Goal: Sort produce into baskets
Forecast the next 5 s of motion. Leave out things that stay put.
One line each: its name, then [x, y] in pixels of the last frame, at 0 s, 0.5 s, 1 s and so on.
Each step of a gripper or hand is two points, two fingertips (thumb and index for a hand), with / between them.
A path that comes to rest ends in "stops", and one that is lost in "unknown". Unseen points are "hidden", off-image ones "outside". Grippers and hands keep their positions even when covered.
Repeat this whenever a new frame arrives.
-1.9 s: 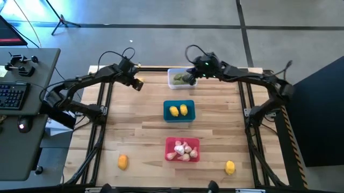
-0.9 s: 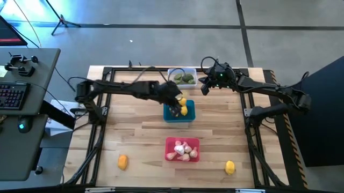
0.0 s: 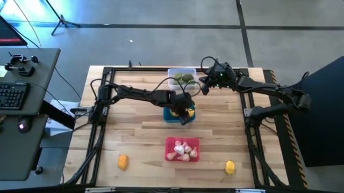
orange mango: [123, 162] [123, 162] [123, 162] [123, 162] [123, 162] [123, 162] [122, 162] [121, 162] [122, 161] [129, 157] [135, 152]
robot's left gripper: [187, 112]/[188, 115] [186, 112]/[189, 118] [180, 111]/[181, 113] [161, 118]/[161, 118] [139, 145]/[139, 145] [128, 159]/[131, 160] [120, 164]/[128, 165] [122, 165]/[130, 166] [115, 159]/[125, 162] [117, 162]/[126, 164] [127, 159]/[132, 160]

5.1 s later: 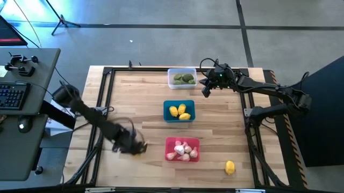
orange mango: [137, 151] [160, 109] [167, 100] [167, 106] [168, 110] stops
robot's left gripper: [133, 154]/[138, 154] [159, 112]/[163, 111] [164, 102]/[168, 101] [164, 109]/[169, 109] [164, 110]/[171, 110] [163, 107]/[171, 108] [168, 99]/[168, 99] [166, 98]/[166, 98] [160, 95]/[160, 95] [161, 98]/[161, 98] [159, 102]/[159, 102]
robot's right gripper: [200, 82]/[200, 82] [200, 81]/[200, 81] [201, 80]/[201, 80] [201, 80]/[201, 80] [201, 80]/[201, 80] [201, 80]/[201, 80] [199, 90]/[199, 90] [207, 106]/[207, 106] [223, 128]/[224, 128] [223, 153]/[233, 154] [222, 165]/[232, 165]

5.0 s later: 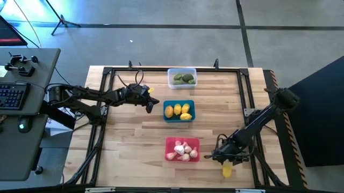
yellow mango: [227, 170] [226, 173] [227, 172] hidden [227, 176] hidden hidden [176, 115] stops
robot's left gripper: [159, 102]/[159, 102] [159, 103]/[159, 103] [159, 103]/[159, 103] [159, 102]/[159, 102] [159, 100]/[159, 100] [159, 95]/[159, 95] [157, 94]/[157, 94] [154, 93]/[154, 93] [153, 91]/[153, 91] [152, 94]/[152, 94] [146, 95]/[146, 95]
robot's right gripper: [222, 165]/[232, 165] [221, 168]/[231, 168] [225, 170]/[233, 165] [222, 174]/[229, 168] [220, 175]/[225, 170] [201, 157]/[204, 155] [176, 119]/[178, 116] [172, 115]/[172, 112] [172, 118]/[173, 111] [173, 114]/[173, 113] [171, 115]/[171, 114]

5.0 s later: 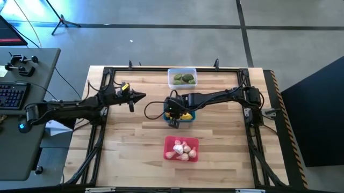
human hand: outside outside outside outside outside outside outside outside [12, 125]/[25, 121] [13, 122]/[20, 118] [13, 121]/[18, 116]
robot's left gripper: [146, 95]/[146, 95] [143, 96]/[143, 96] [138, 96]/[138, 96] [136, 94]/[136, 94] [131, 94]/[131, 94] [131, 94]/[131, 94] [133, 96]/[133, 96] stops
robot's right gripper: [171, 115]/[171, 114] [162, 111]/[162, 111] [173, 95]/[173, 95] [203, 91]/[203, 91] [218, 90]/[218, 90] [223, 88]/[223, 88] stops

